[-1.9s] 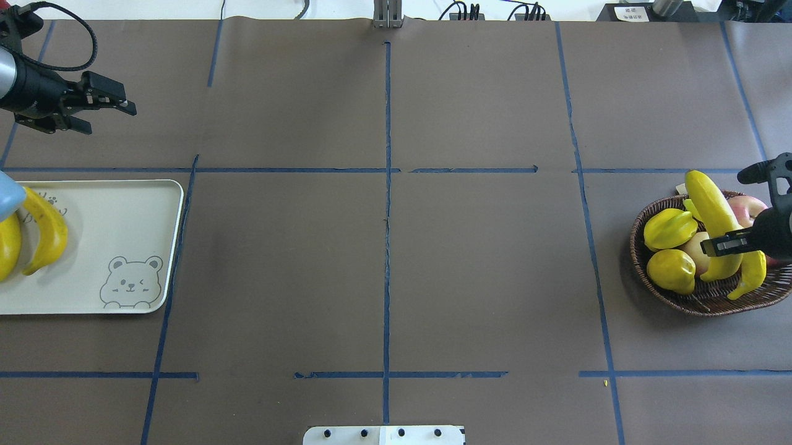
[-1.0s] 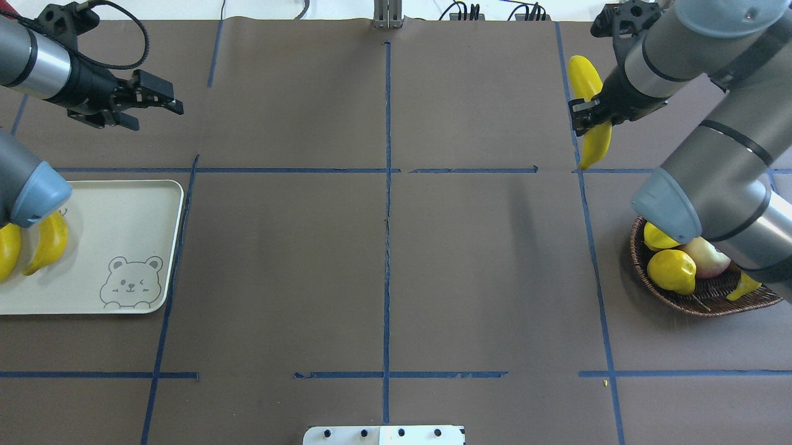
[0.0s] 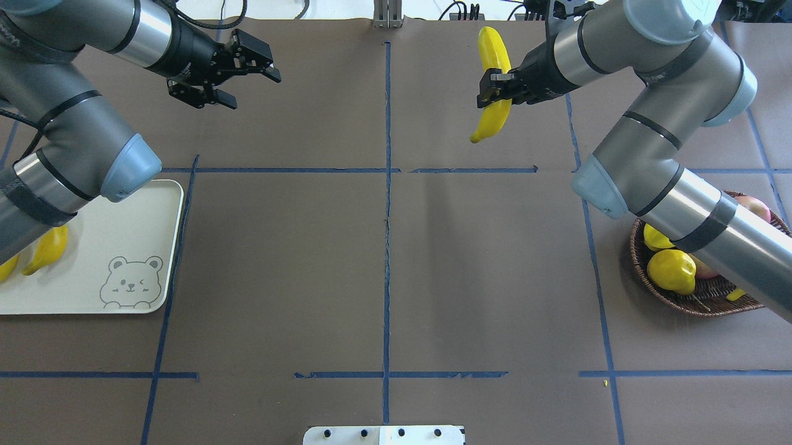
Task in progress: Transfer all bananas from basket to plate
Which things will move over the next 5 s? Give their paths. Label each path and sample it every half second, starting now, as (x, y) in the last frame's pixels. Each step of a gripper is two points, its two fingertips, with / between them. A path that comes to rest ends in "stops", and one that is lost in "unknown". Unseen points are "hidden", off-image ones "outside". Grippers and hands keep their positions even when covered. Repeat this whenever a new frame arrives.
smooth yellow banana: (495, 84) (453, 107) (419, 134) (395, 152) (388, 158) (387, 163) (382, 164) (328, 171) (281, 182) (243, 192) (233, 195)
robot's left gripper: (237, 103)/(278, 79) (280, 109)/(318, 76) (340, 123)/(379, 86) (362, 140)/(401, 104) (374, 151)/(409, 121) (388, 147)/(404, 133) (382, 144)/(399, 130) (328, 153)/(343, 142) (284, 157)/(300, 145) (237, 173)/(254, 160) (222, 180)/(239, 167)
robot's right gripper: (479, 104)/(496, 105) (436, 126)/(452, 129) (405, 154)/(421, 156) (376, 175)/(392, 176) (371, 175)/(388, 176) (369, 172)/(389, 173) (390, 140)/(430, 146) (450, 126)/(490, 135) (484, 126)/(526, 137) (506, 130)/(552, 141) (502, 142)/(550, 150)

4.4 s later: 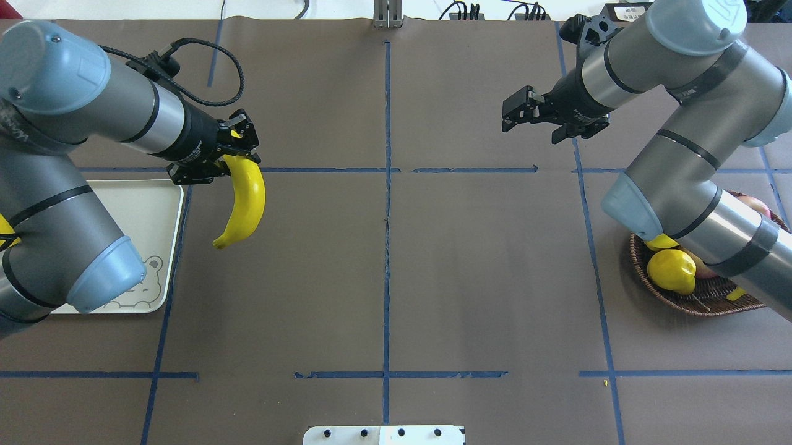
smooth yellow banana: (244, 192) (234, 194) (225, 197) (216, 200) (213, 198) (212, 195) (210, 192) (209, 192) (208, 194) (196, 199) (130, 214)
robot's left gripper: (240, 172)/(257, 159) (223, 179)/(240, 166) (215, 184)/(231, 171) (211, 181)/(228, 168) (209, 179)/(225, 166) (207, 176)/(223, 163) (204, 173)/(221, 159) (203, 172)/(220, 159) (203, 175)/(219, 161) (192, 180)/(208, 167) (125, 194)/(142, 180)
robot's right gripper: (505, 129)/(550, 139) (502, 142)/(550, 150) (502, 143)/(550, 150) (501, 144)/(549, 151) (500, 145)/(548, 152) (500, 144)/(549, 151) (501, 143)/(550, 150) (502, 144)/(551, 151) (499, 145)/(548, 151) (507, 148)/(556, 154) (547, 153)/(599, 150)

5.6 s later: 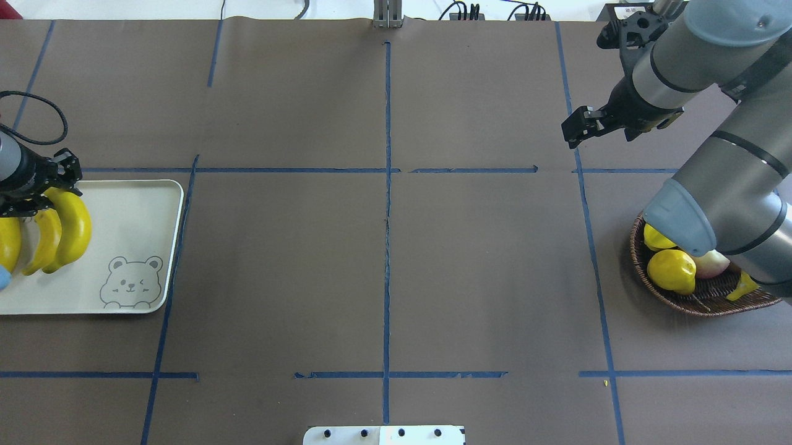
smooth yellow banana: (69, 225) (76, 225) (82, 226) stops
slender yellow banana: (736, 244) (736, 244) (736, 244) (736, 244) (736, 244) (736, 244) (736, 244) (736, 244) (734, 242) (741, 225) (747, 176)
robot's left gripper: (59, 206)/(76, 193) (51, 210)/(77, 194) outside/(39, 171) outside outside outside outside outside outside outside outside
robot's right gripper: (573, 143)/(625, 136) (606, 124)/(658, 113) (674, 105)/(725, 91) outside outside outside (749, 240)/(781, 235) (735, 255)/(765, 249) (735, 257)/(751, 253) (741, 245)/(755, 241) (755, 193)/(768, 190)

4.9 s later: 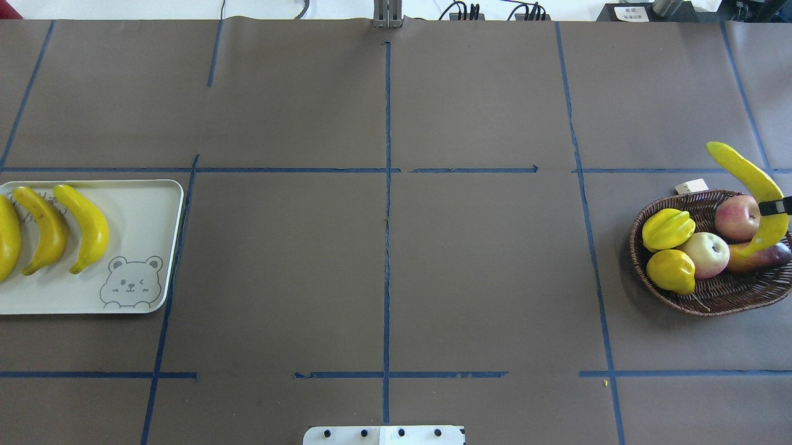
slender yellow banana: (759, 194) (719, 131) (641, 95) (568, 89) (509, 102) (451, 117) (398, 130) (374, 137) (374, 140) stops
robot's left gripper: outside outside/(5, 112) (64, 104)/(113, 96) (137, 106)/(186, 93) (206, 108)/(252, 87) (272, 115)/(317, 89) (318, 118)/(362, 88) (345, 124)/(389, 90) (355, 129)/(395, 96) (361, 126)/(392, 100) (369, 121)/(387, 106)
robot's right gripper: (759, 210)/(772, 208) (719, 142)/(733, 141) (640, 105)/(655, 105) (561, 99)/(579, 100) (481, 110)/(499, 113) (431, 130)/(450, 133) (392, 146)/(412, 148) (369, 150)/(390, 154) (364, 150)/(385, 154) (367, 152)/(388, 156) (369, 155)/(390, 159)

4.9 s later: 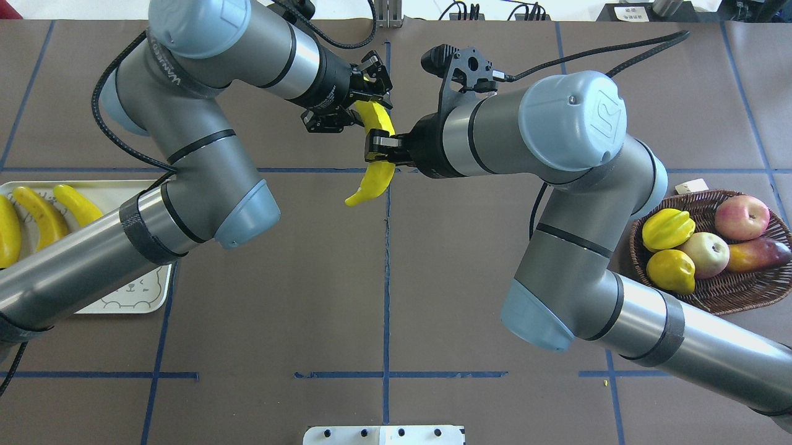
slender yellow banana: (375, 146) (375, 147) (372, 146) (350, 148) (268, 156) (155, 180) (113, 207) (111, 221) stops
robot's left gripper: (366, 123)/(389, 104) (371, 120)/(387, 107) (370, 118)/(385, 106) (358, 119)/(372, 107) (267, 134)/(280, 123) (153, 160)/(164, 149) (97, 187)/(109, 175) (79, 196)/(99, 177) (35, 178)/(81, 158) outside outside
robot's right gripper: (369, 154)/(390, 158) (369, 157)/(390, 160) (365, 157)/(394, 162) (373, 139)/(424, 150) (443, 128)/(493, 140) (502, 125)/(554, 129) (520, 122)/(572, 124) (528, 118)/(580, 120) (599, 103)/(653, 96) (728, 101)/(776, 87) outside

